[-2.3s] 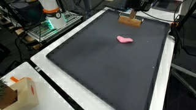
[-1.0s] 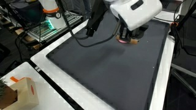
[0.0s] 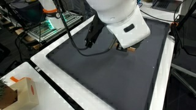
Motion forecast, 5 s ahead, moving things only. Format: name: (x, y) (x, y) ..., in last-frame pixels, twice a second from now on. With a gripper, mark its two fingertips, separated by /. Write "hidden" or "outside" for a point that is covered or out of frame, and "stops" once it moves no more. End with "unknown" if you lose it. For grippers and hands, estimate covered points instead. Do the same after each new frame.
wooden hand roller: (125, 46) (129, 46) (132, 45) (131, 38) (131, 31) (131, 26) (130, 24) (130, 25) (129, 25) (127, 24) (125, 24)
gripper: (127, 47)/(130, 39) (129, 49)/(132, 40) (134, 47)/(137, 38) (136, 38)/(138, 30) (135, 24)/(135, 17) (136, 16)/(136, 11) (135, 15)/(136, 10) (136, 16)/(135, 12) (135, 15)/(133, 13) (131, 11)/(129, 10) (128, 11)/(125, 12)

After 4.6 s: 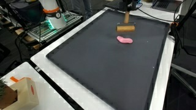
wooden hand roller: (126, 24) (124, 24) (123, 25) (121, 26) (120, 27) (119, 28) (119, 28) (120, 27) (123, 24) (125, 20) (126, 16)
gripper: (130, 11)/(128, 11) (127, 11)/(125, 12) (126, 12)/(124, 12) (124, 13)/(122, 14) (123, 14)/(121, 15) (122, 16)/(119, 16) (122, 16)/(119, 16) (123, 15)/(120, 15) (126, 11)/(123, 11) (132, 5)/(128, 6) (134, 2)/(129, 3)

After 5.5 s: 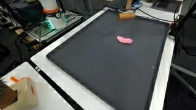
wooden hand roller: (127, 12) (128, 10) (127, 12) (126, 16) (124, 22) (122, 28) (121, 31) (122, 33) (123, 34) (125, 35) (127, 35)
gripper: outside outside outside (132, 4)/(127, 2) (129, 14)/(124, 11) (128, 20)/(123, 17) (128, 24)/(123, 20) (129, 24)/(124, 21) (130, 25)/(125, 22) (132, 26)/(127, 23) (133, 26)/(128, 23)

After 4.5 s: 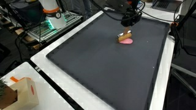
wooden hand roller: (125, 35) (127, 35) (128, 36) (128, 36) (129, 37) (127, 36) (124, 36) (122, 35) (120, 35) (118, 34) (121, 31)
gripper: (132, 26)/(127, 23) (133, 26)/(128, 23) (135, 26)/(129, 23) (137, 26)/(131, 24) (135, 27)/(130, 24) (131, 27)/(126, 24) (129, 28)/(124, 25) (125, 27)/(120, 24) (122, 26)/(117, 22) (122, 27)/(117, 23) (129, 20)/(123, 16)

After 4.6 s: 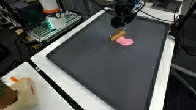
wooden hand roller: (118, 34) (122, 31) (126, 28) (129, 22) (126, 20) (124, 34) (122, 40) (121, 44) (120, 46) (121, 44) (124, 40)
gripper: (122, 27)/(117, 23) (131, 17)/(125, 13) (132, 15)/(127, 11) (133, 12)/(128, 7) (128, 11)/(126, 3) (123, 29)/(124, 20) (119, 38)/(122, 29) (116, 43)/(119, 34) (115, 45)/(119, 36) (117, 43)/(120, 34) (122, 39)/(124, 30)

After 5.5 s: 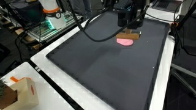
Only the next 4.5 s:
wooden hand roller: (128, 34) (131, 27) (133, 20) (130, 18) (131, 17) (132, 17) (128, 18) (126, 20) (126, 21) (125, 22)
gripper: (129, 29)/(130, 21) (134, 17)/(133, 9) (137, 9)/(135, 3) (133, 7)/(131, 2) (133, 7)/(131, 2) (137, 6)/(134, 2) (131, 6)/(129, 4) (129, 8)/(127, 8) (128, 9)/(126, 9) (126, 9)/(125, 10)

